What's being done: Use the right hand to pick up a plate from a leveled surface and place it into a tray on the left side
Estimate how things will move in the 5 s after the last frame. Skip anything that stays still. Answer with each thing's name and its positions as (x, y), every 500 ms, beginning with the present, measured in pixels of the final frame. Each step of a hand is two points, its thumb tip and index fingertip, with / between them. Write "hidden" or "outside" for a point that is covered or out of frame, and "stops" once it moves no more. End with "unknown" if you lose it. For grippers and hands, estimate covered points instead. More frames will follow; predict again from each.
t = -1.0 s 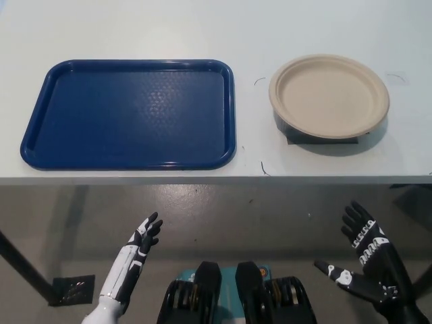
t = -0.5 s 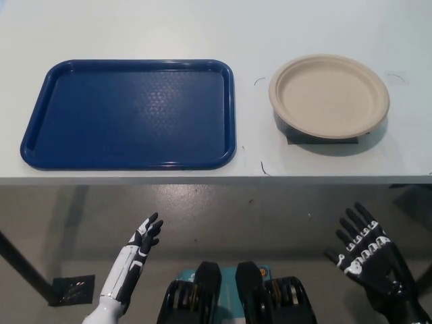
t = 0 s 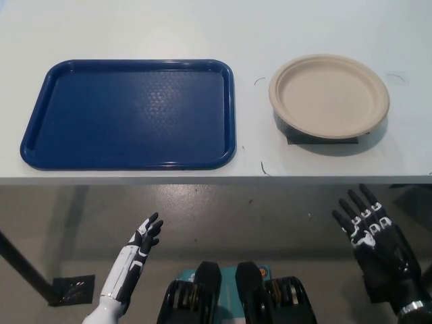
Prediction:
beige paper plate: (329, 97) (329, 97) (329, 97) (329, 97) (329, 97) (329, 97) (329, 97) (329, 97) (329, 97) (335, 98) (351, 100)
left hand: (149, 237)/(157, 213) (149, 235)/(157, 211) (151, 232)/(158, 206) (152, 229)/(159, 202) (153, 227)/(159, 200) (152, 227)/(158, 200) (151, 227)/(158, 200) (152, 226)/(159, 198) stops
right hand: (342, 221)/(361, 185) (365, 189)/(368, 161) (375, 162)/(366, 141) (369, 158)/(357, 144) (361, 157)/(353, 148) (353, 150)/(348, 145) (345, 146)/(342, 144) (339, 136)/(337, 138) (333, 125)/(333, 134) (343, 124)/(344, 130) (358, 125)/(361, 130)

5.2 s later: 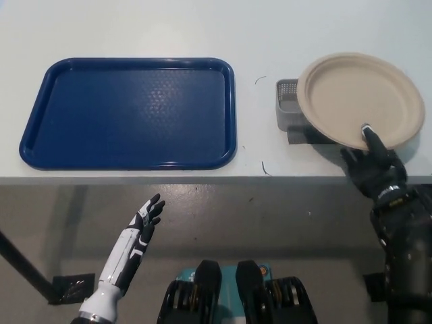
beige paper plate: (360, 101) (358, 65) (277, 71) (187, 54) (143, 59) (125, 84) (112, 92) (112, 101) stops
left hand: (151, 223)/(159, 194) (151, 221)/(159, 191) (153, 222)/(161, 192) (154, 223)/(162, 192) (156, 223)/(165, 192) (161, 220)/(170, 190) (165, 217)/(174, 188) (167, 218)/(176, 189) (167, 221)/(175, 194) (167, 226)/(175, 200) (168, 231)/(176, 207)
right hand: (365, 126)/(370, 130) (362, 101)/(373, 107) (286, 100)/(300, 107) (199, 79)/(217, 83) (148, 75)/(169, 75) (138, 91)/(158, 86) (131, 92)/(149, 82) (110, 46)/(153, 24) (185, 50)/(221, 30) (259, 133)/(296, 107) (293, 212)/(334, 164)

